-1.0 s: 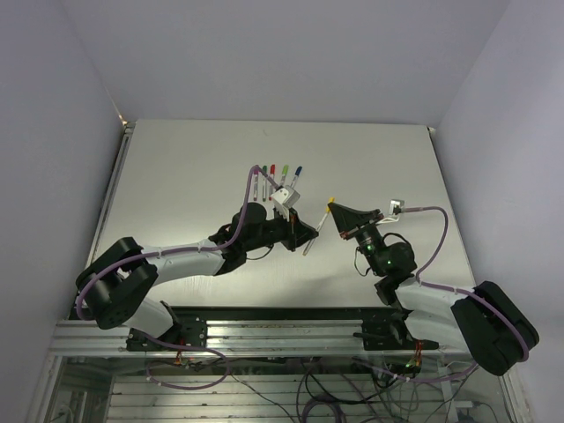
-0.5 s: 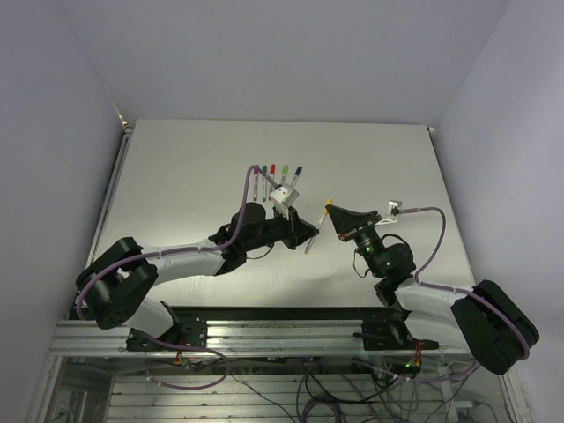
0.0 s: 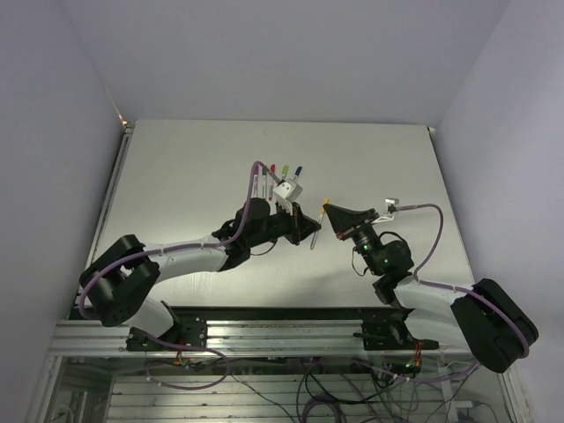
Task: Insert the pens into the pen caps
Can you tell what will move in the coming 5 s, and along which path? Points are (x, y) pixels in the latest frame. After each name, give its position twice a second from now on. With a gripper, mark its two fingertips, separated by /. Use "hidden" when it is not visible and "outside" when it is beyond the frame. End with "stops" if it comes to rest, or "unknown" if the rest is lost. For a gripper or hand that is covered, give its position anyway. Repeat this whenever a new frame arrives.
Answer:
white pen with yellow end: (318, 226) (315, 226) (309, 227) (312, 205) (313, 190) (313, 191) (309, 189) stops
yellow pen cap: (325, 204) (321, 204) (313, 206) (317, 184) (318, 169) (319, 172) hidden hidden hidden hidden (315, 172)
robot's left gripper: (320, 225)/(320, 225) (316, 223)/(316, 223) (310, 223)/(310, 223) (305, 223)/(305, 223) (317, 186)/(317, 186) (315, 191)/(315, 191) (310, 189)/(310, 189) (305, 187)/(305, 187) (310, 184)/(310, 184) (306, 184)/(312, 186) (303, 166)/(311, 169)
robot's right gripper: (325, 205)/(326, 205) (321, 205)/(322, 205) (312, 207)/(314, 207) (308, 210)/(310, 210) (306, 234)/(307, 234) (333, 223)/(337, 223) (350, 226)/(354, 227) (346, 229)/(351, 230) (342, 230)/(347, 231) (342, 231)/(346, 232) (349, 224)/(359, 227)

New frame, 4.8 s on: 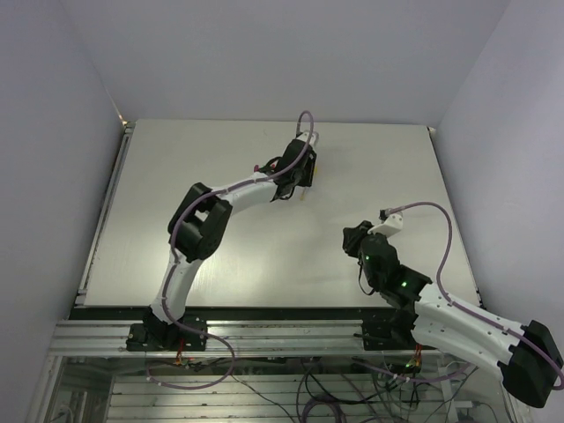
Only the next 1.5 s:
robot's left gripper: (305, 175)/(312, 177) (280, 175)/(288, 177) (231, 190)/(240, 191) (203, 209)/(213, 207)
robot's right gripper: (346, 228)/(351, 229) (375, 211)/(389, 219) (416, 204)/(431, 220) (413, 206)/(432, 223)

